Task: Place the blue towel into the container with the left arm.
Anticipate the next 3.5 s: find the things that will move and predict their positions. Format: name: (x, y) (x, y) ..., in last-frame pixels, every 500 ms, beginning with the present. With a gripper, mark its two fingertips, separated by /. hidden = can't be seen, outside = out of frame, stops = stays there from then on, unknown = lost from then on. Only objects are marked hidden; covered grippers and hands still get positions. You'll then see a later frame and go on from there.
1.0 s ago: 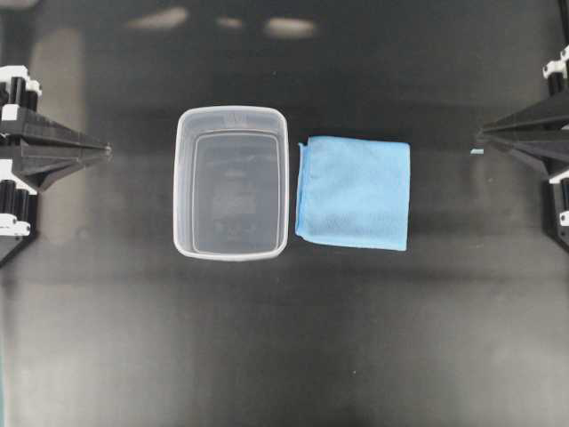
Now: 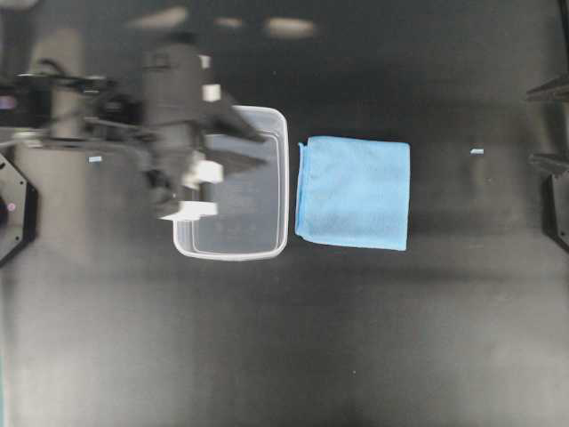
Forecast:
blue towel: (354, 193) (354, 193) (354, 193) (348, 182) (342, 172) (306, 177) (270, 183) (233, 189)
robot's left gripper: (263, 133)/(264, 164) (342, 144)/(346, 204) (356, 169)/(359, 221) (362, 196)/(362, 205) (354, 158)/(355, 168) (242, 158)/(242, 168) (226, 164)/(227, 174) (229, 142)/(232, 201)

